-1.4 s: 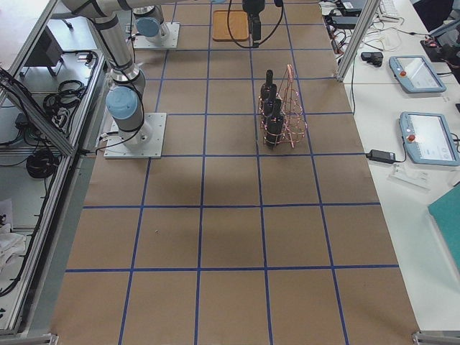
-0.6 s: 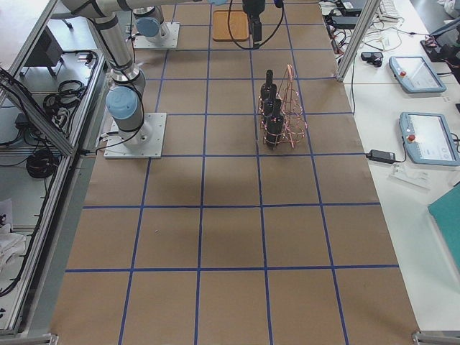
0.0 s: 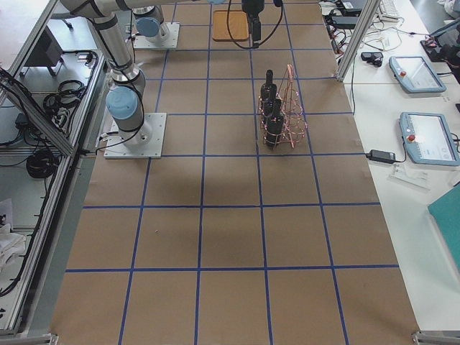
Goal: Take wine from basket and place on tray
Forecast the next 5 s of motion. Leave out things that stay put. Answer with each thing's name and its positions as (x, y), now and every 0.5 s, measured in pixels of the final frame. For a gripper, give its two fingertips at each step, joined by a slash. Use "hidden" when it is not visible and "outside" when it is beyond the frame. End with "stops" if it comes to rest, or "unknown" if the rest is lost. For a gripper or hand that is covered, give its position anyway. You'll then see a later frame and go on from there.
dark wine bottle: (271, 110) (271, 110) (271, 110) (271, 110) (271, 110) (271, 109) (273, 105) (276, 100) (270, 84) (251, 70) (229, 58)
robot's right gripper: (252, 34)/(256, 48) (256, 45)/(260, 59) (264, 76)/(267, 91) (266, 87)/(269, 101) (269, 90)/(271, 99) (273, 91)/(275, 100) (274, 92)/(275, 98) (279, 86)/(280, 91) (279, 61)/(280, 66) (254, 48)/(255, 54) (235, 37)/(234, 41)

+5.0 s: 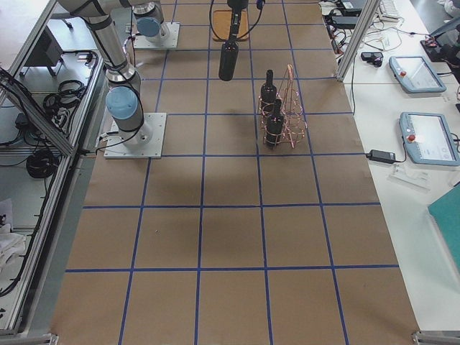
dark wine bottle: (229, 58) (231, 52) (233, 47) stops
robot's left gripper: outside outside outside outside outside outside outside outside (229, 5)/(228, 14) (230, 18)/(228, 27) (229, 22)/(227, 30)
robot's right gripper: (235, 37)/(234, 41) (235, 26)/(234, 30) (236, 23)/(235, 27) (236, 26)/(235, 30) (233, 23)/(231, 30) (239, 10)/(235, 22) (244, 20)/(242, 33) (247, 25)/(246, 39) (253, 25)/(254, 39) stops

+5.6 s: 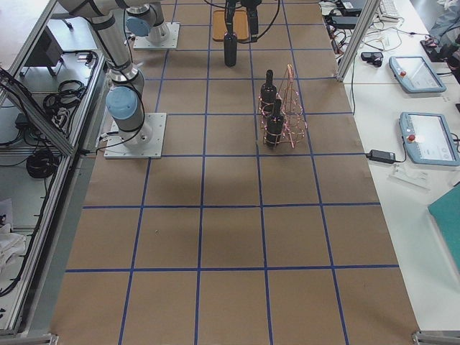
dark wine bottle: (230, 45) (234, 36) (237, 18) (239, 3) (235, 4) (232, 6) (231, 9) stops
robot's left gripper: (228, 25)/(227, 29) (234, 16)/(233, 20) outside outside outside outside outside outside outside outside outside

